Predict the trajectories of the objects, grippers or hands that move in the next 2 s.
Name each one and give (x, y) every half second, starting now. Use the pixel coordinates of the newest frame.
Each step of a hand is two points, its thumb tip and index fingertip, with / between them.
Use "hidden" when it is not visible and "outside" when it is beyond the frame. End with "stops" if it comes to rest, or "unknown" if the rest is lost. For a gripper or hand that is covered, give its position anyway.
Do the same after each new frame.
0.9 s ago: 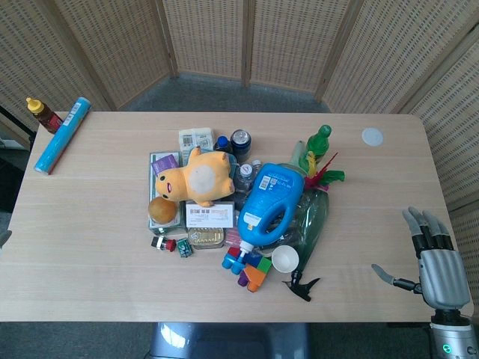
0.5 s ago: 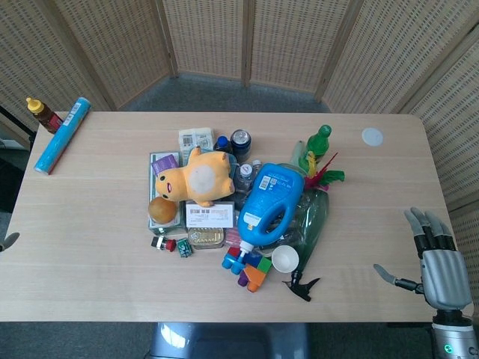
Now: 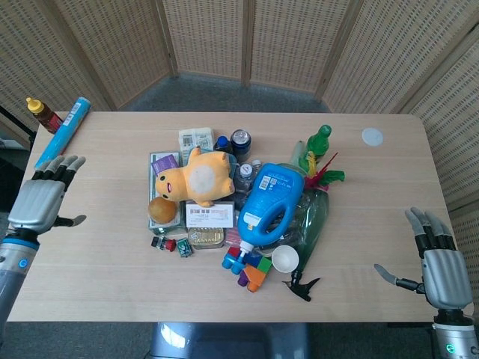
orange plush hamster toy: (196, 178) (196, 178) (201, 175) (195, 177) (190, 132)
left robot hand: (85, 217)/(85, 159) (159, 212)/(171, 157) (185, 196)/(197, 158) (182, 194)/(192, 163) (171, 150)/(175, 117)
right robot hand: (375, 265)/(406, 211) (379, 265)/(412, 210) (383, 263)/(417, 209) (380, 265)/(412, 210) (377, 266)/(408, 212)

